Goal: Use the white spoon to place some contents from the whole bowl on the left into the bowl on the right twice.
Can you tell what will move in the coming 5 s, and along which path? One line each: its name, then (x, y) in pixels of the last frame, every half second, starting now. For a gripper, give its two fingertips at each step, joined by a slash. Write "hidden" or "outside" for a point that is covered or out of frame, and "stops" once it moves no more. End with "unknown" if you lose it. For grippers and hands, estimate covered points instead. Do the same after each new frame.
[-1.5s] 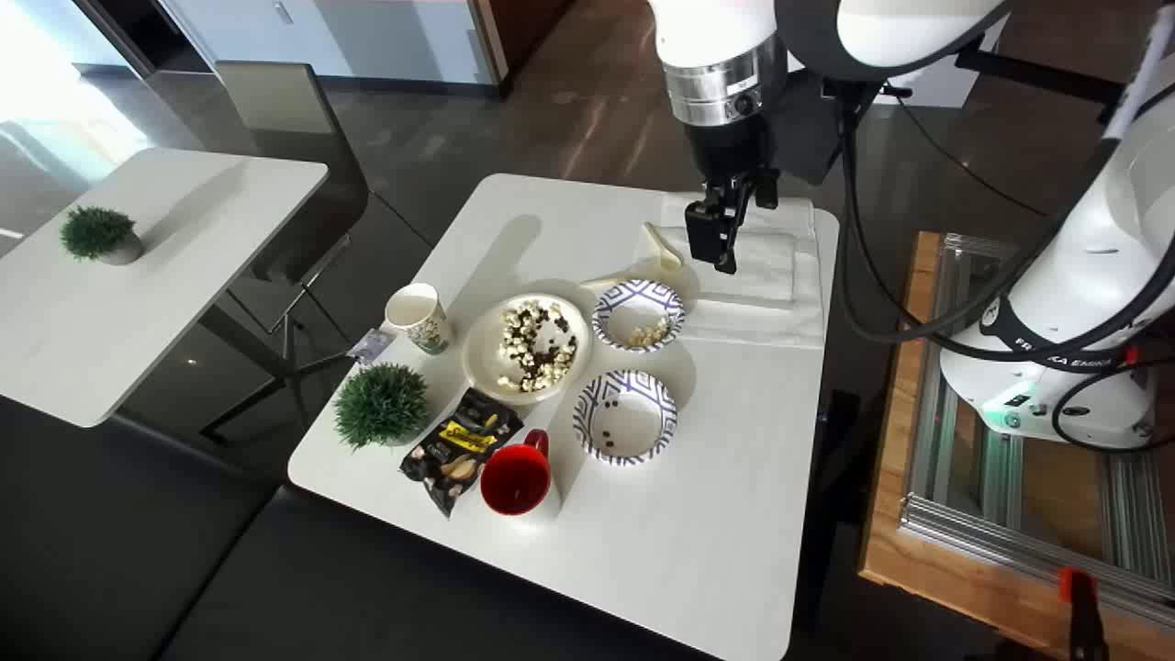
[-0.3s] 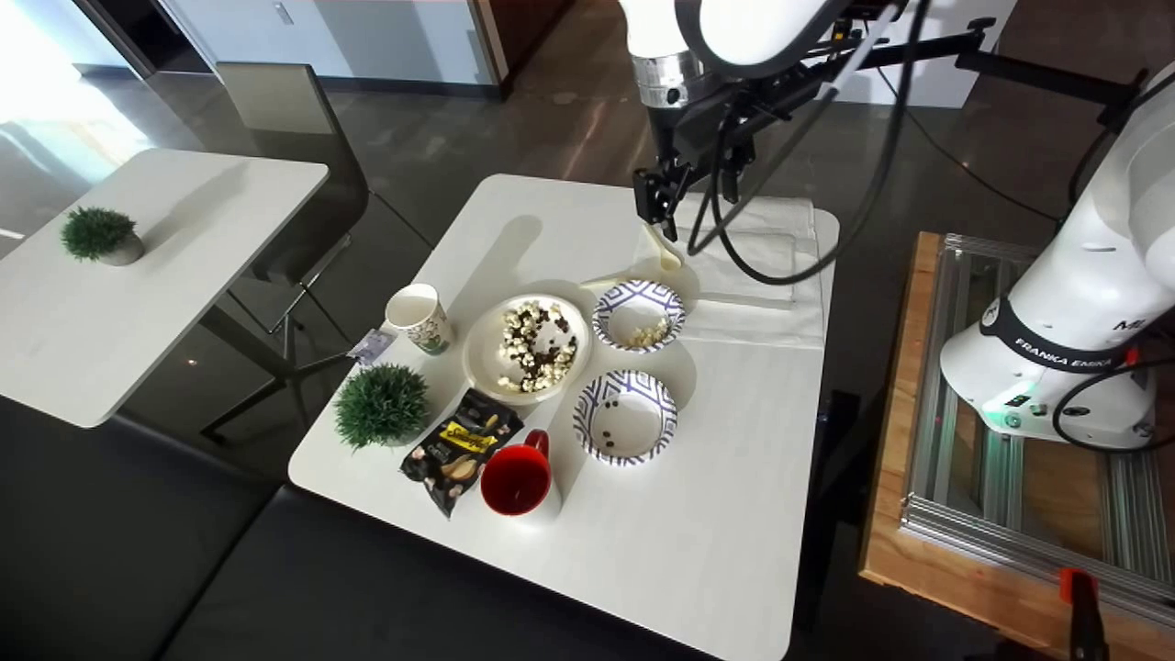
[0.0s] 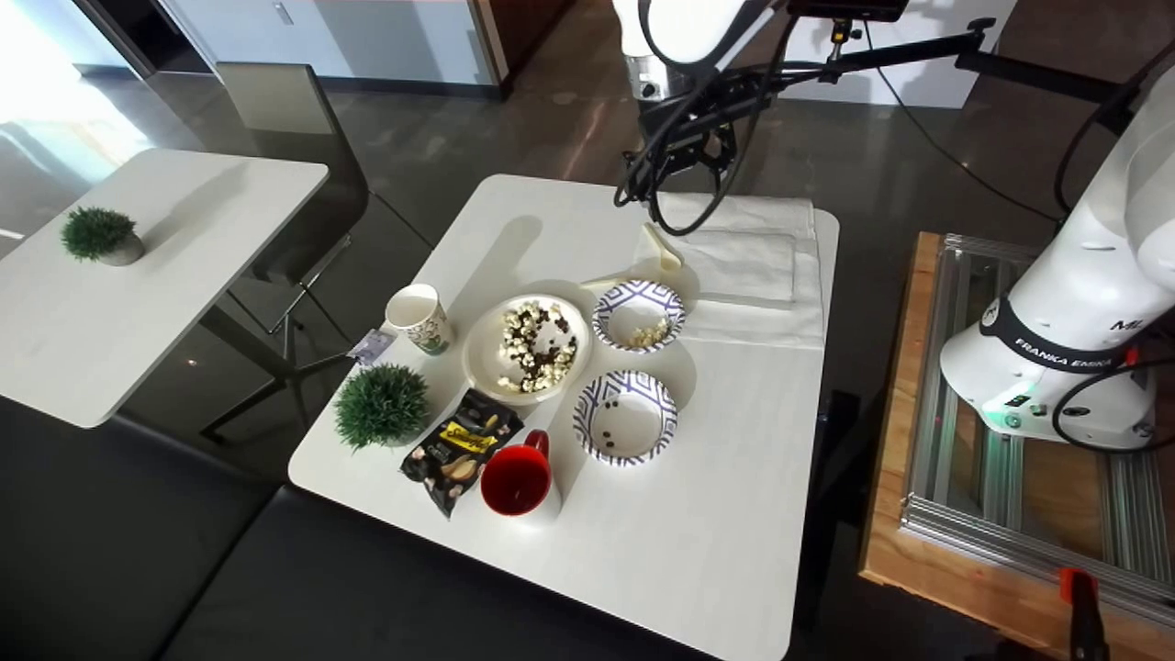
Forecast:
white plastic spoon: (663, 248) (663, 248) (663, 248) (663, 248) (663, 248) (656, 250) (638, 248) (587, 242) (538, 261) (536, 274) (535, 275)
gripper: (713, 195)/(656, 216) (696, 214)/(644, 226) (695, 215)/(644, 228) (689, 224)/(641, 233) (677, 242)/(642, 247) (660, 251)/(649, 253) (651, 248)/(644, 249) (588, 241)/(581, 241) (538, 257)/(531, 256) (540, 268)/(532, 267) (537, 269)/(530, 269)

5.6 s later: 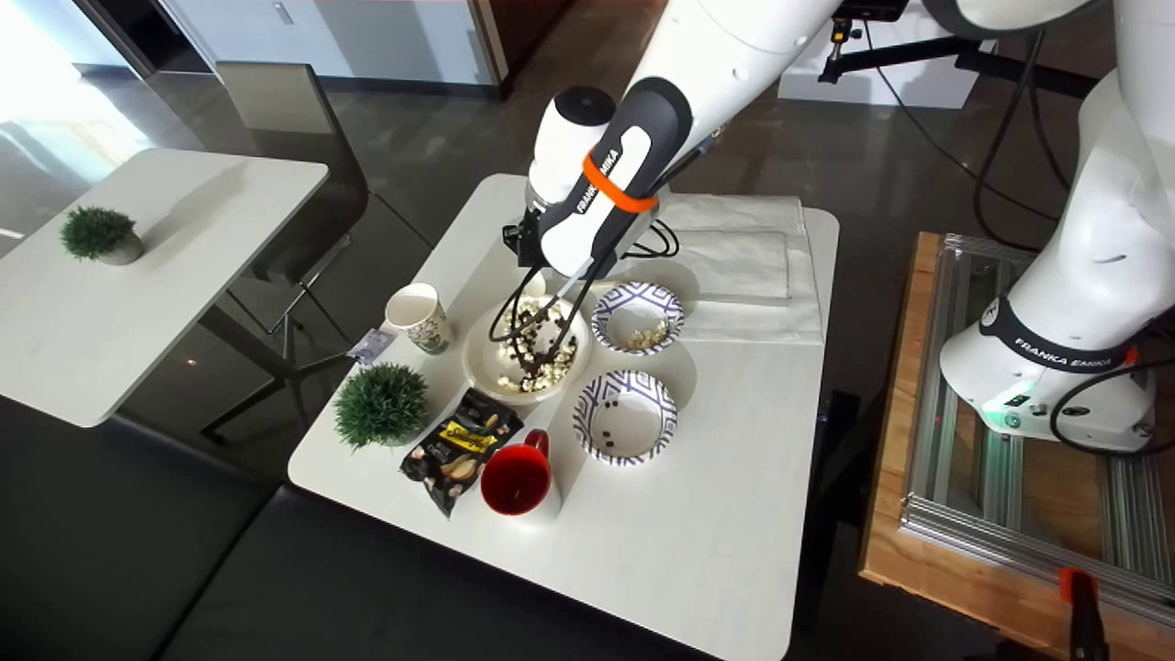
white plastic spoon: (534, 277) (536, 293) (538, 307) (535, 313) (531, 318) (529, 324) (530, 331) (532, 338) stops
white bowl of mixed snacks: (525, 349) (525, 349) (525, 351) (527, 357) (529, 363) (531, 368) (532, 373) (533, 377) (535, 383) stops
gripper: (537, 263)/(530, 263) (535, 268)/(528, 268) (534, 272)/(527, 272) (532, 288)/(525, 289) (527, 299)/(520, 300) (528, 308)/(521, 308) (531, 322)/(524, 322) (537, 328)/(529, 329) (539, 336)/(532, 337) (538, 345)/(530, 345) (534, 344)/(526, 344)

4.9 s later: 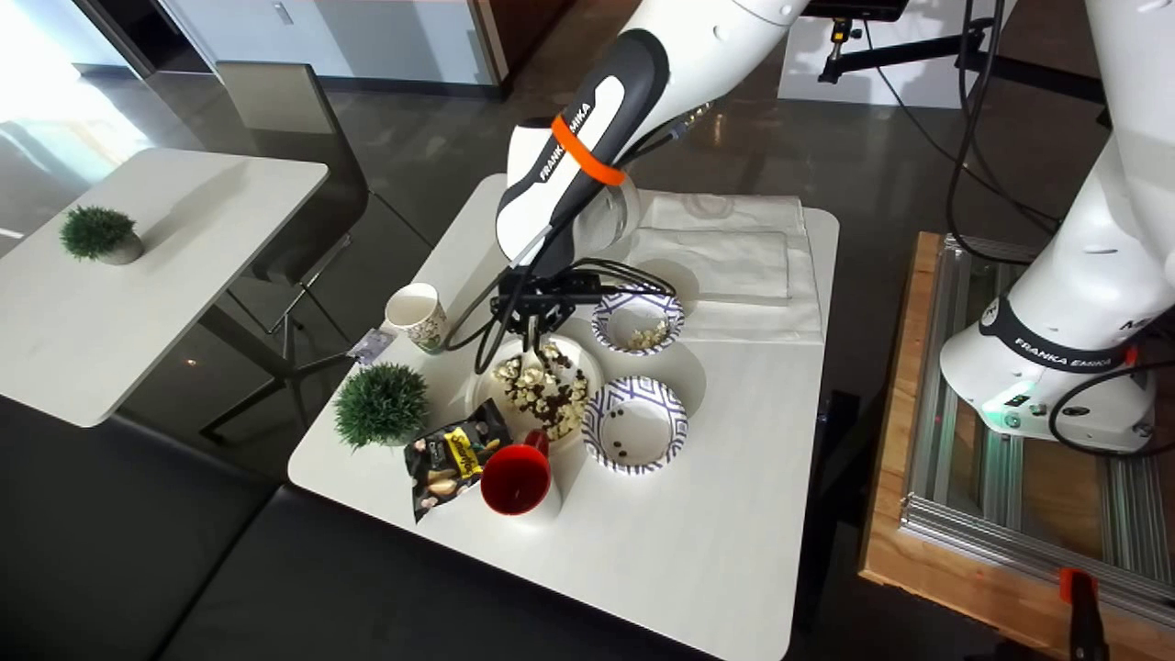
white plastic spoon: (529, 345) (527, 330) (549, 305) (605, 293) (616, 282) (628, 272) (613, 275) (566, 286) (553, 295) (550, 306) (536, 310)
gripper: (534, 348)/(527, 349) (531, 326)/(523, 325) (552, 300)/(544, 300) (607, 286)/(599, 288) (633, 274)/(626, 278) (632, 257)/(625, 262) (616, 261)/(609, 265) (561, 271)/(553, 273) (554, 286)/(546, 287) (553, 296)/(545, 297) (537, 290)/(529, 291)

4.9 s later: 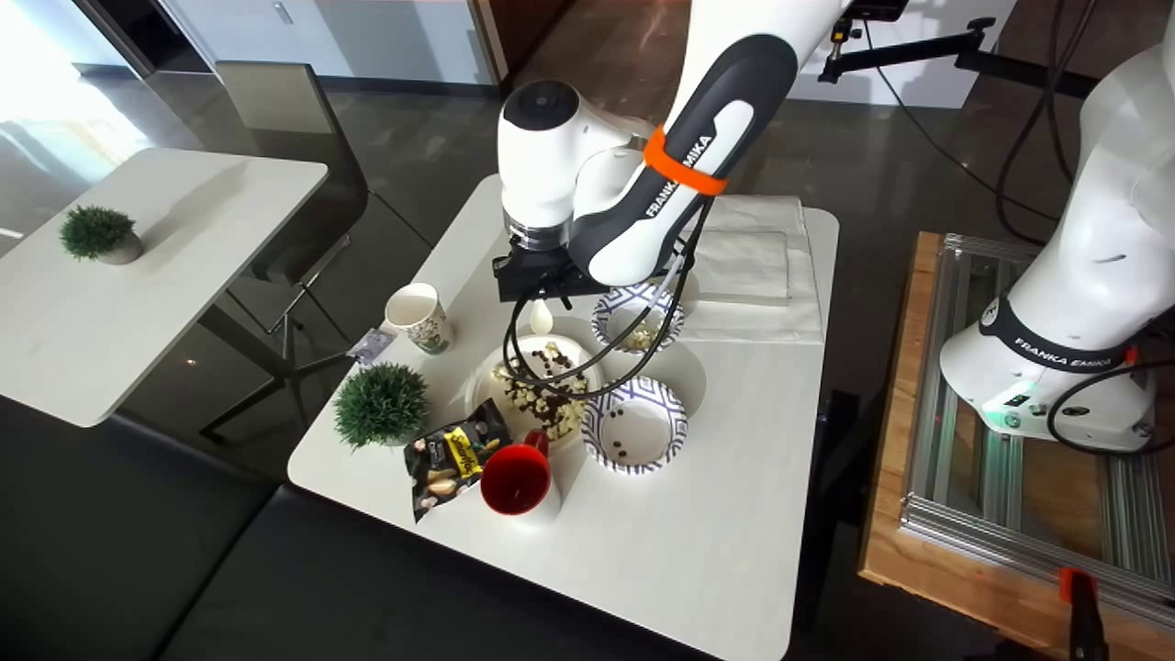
white plastic spoon: (540, 307) (524, 319) (517, 337) (510, 352) (506, 361) (503, 365) (500, 370) (496, 371) (491, 370) (495, 364) (545, 335)
gripper: (541, 296)/(534, 296) (521, 297)/(513, 298) (511, 316)/(503, 317) (507, 326)/(500, 327) (504, 337)/(496, 339) (501, 350)/(493, 351) (501, 361)/(493, 362) (500, 369)/(492, 370) (488, 360)/(480, 360) (491, 354)/(483, 354) (540, 321)/(532, 322)

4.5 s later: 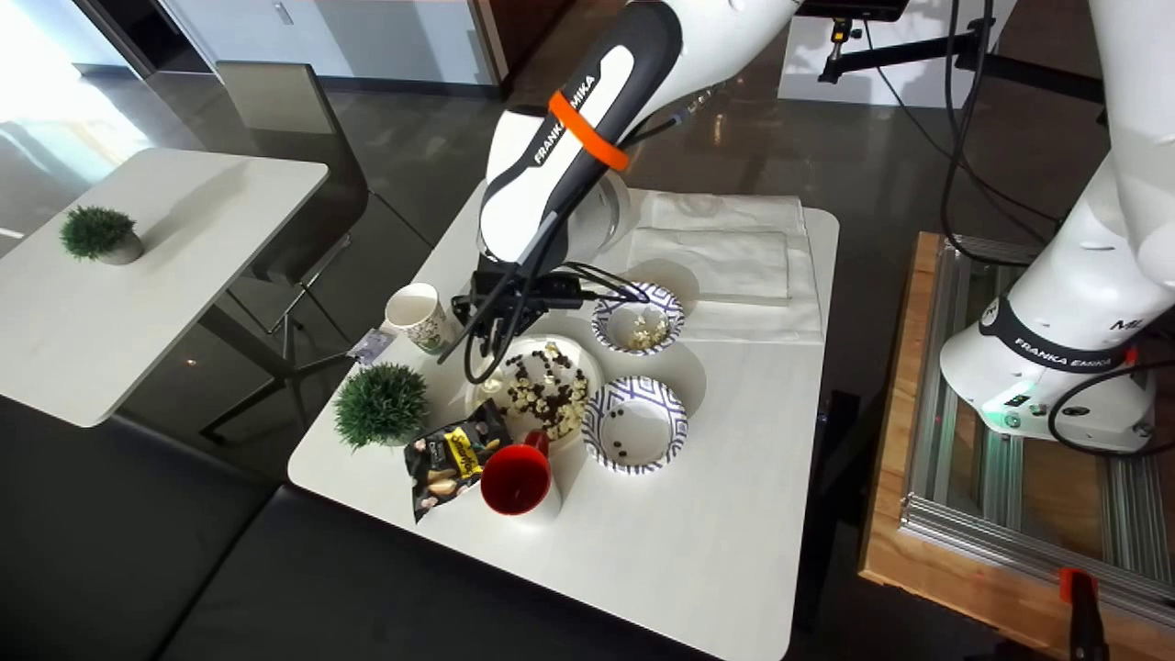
white plastic spoon: (496, 364) (548, 333) (600, 302) (640, 276) (640, 272) (634, 269) (625, 249) (635, 250) (664, 244) (679, 237) (673, 255)
gripper: (493, 353)/(485, 353) (545, 318)/(537, 319) (609, 275)/(601, 278) (640, 267)/(633, 271) (639, 255)/(632, 259) (631, 247)/(624, 251) (610, 240)/(603, 244) (625, 232)/(617, 235) (669, 234)/(661, 238) (678, 234)/(671, 237) (674, 248)/(668, 252)

